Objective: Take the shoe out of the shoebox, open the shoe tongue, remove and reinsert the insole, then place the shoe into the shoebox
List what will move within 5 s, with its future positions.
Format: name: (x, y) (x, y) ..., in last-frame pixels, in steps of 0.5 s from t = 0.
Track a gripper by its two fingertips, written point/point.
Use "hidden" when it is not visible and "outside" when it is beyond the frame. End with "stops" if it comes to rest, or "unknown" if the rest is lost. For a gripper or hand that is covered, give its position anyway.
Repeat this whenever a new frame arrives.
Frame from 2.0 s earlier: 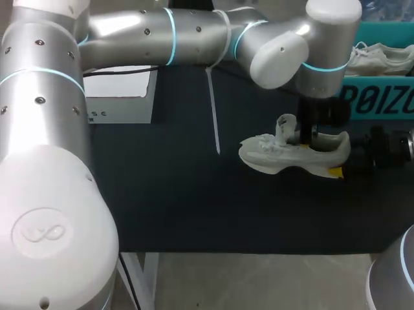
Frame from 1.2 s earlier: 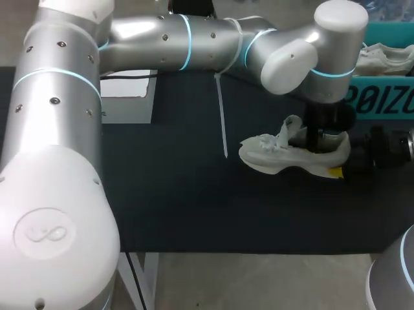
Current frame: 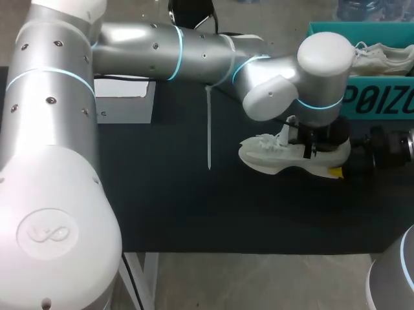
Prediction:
robot's left gripper: (309, 153)/(309, 153) (311, 143)/(311, 143) (309, 136)/(309, 136) (310, 148)/(310, 148) (314, 146)/(313, 155) (309, 155)/(308, 163) (309, 162)/(309, 162) (310, 158)/(310, 158) (314, 145)/(314, 146) (317, 136)/(317, 136) (314, 130)/(314, 130)

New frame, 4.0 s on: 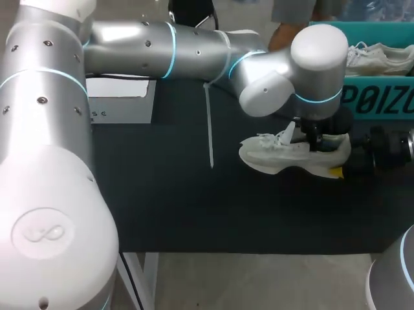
blue and black insole: (298, 152) (299, 149) (300, 146) (303, 146) (316, 145) (335, 142) (353, 124) (341, 102) (309, 81) (268, 88) (253, 85)
robot's left gripper: (314, 145)/(314, 146) (317, 136)/(317, 136) (314, 130)/(314, 130) (320, 140)/(320, 141) (335, 144)/(334, 145) (348, 145)/(348, 145) (372, 120)/(372, 120) (383, 77)/(383, 77) (328, 59)/(328, 59) (274, 66)/(274, 66) (250, 62)/(250, 62)

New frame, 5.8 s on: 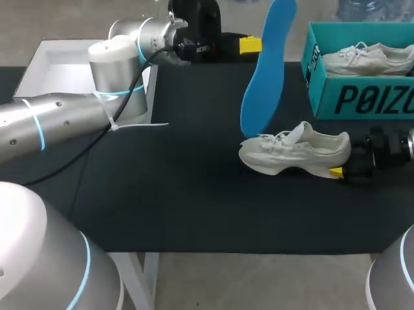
blue and black insole: (267, 67) (260, 61) (259, 61) stops
robot's left gripper: (261, 46)/(261, 46) (255, 39)/(255, 39) (255, 37)/(255, 37) (255, 37)/(255, 38) (255, 37)/(255, 37) (255, 37)/(255, 37) (255, 37)/(255, 37) (262, 44)/(261, 44) (252, 36)/(252, 36) stops
robot's right gripper: (330, 172)/(329, 153) (330, 172)/(329, 153) (330, 175)/(330, 152) (348, 170)/(349, 146) (364, 161)/(366, 136) (373, 148)/(375, 122) (369, 140)/(370, 114) (365, 141)/(367, 115) (360, 138)/(361, 113) (344, 135)/(349, 110) (336, 140)/(340, 115)

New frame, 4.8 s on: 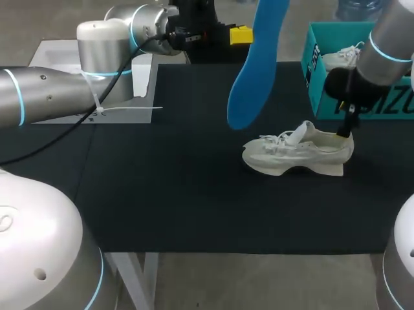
white sneaker: (299, 151) (299, 151) (299, 151) (301, 149) (304, 144) (307, 138) (310, 137) (316, 135) (311, 139) (306, 144) (300, 152)
robot's right gripper: (338, 137)/(343, 112) (331, 143)/(335, 119) (329, 152)/(330, 132) (328, 143)/(328, 139) (333, 130)/(333, 129) (337, 126)/(337, 125) (343, 135)/(344, 134) (351, 142)/(352, 141) (343, 150)/(345, 149) (335, 162)/(338, 162) (320, 176)/(322, 176)

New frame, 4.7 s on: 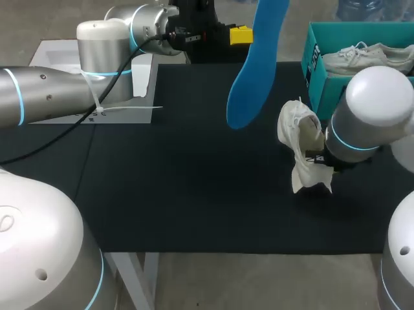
white sneaker: (304, 145) (296, 157) (294, 160) stops
robot's right gripper: (328, 169)/(330, 170) (317, 181)/(319, 181) (307, 177)/(324, 179) (306, 164)/(340, 170) (307, 163)/(341, 170) (327, 148)/(357, 163) (338, 139)/(360, 163) (338, 133)/(345, 163) (327, 122)/(325, 154) (309, 108)/(310, 141) (298, 109)/(298, 142)

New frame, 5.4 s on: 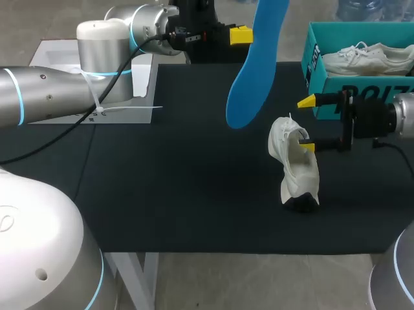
blue and black insole: (256, 61) (261, 83) (255, 118) (251, 148) (255, 157) (272, 153) (292, 150) (292, 144) (292, 137) stops
robot's left gripper: (253, 37)/(252, 37) (251, 71)/(251, 71) (245, 115)/(245, 115) (235, 151)/(235, 151) (236, 161)/(236, 161) (258, 155)/(258, 155) (280, 153)/(280, 153) (283, 145)/(283, 145) (280, 139)/(279, 139) (264, 127)/(244, 136) (257, 103)/(226, 121)
robot's right gripper: (298, 107)/(298, 141) (298, 107)/(298, 141) (298, 107)/(298, 141) (298, 107)/(298, 141) (298, 107)/(298, 141) (298, 107)/(298, 141) (298, 107)/(298, 141) (298, 116)/(298, 133) (298, 123)/(298, 125) stops

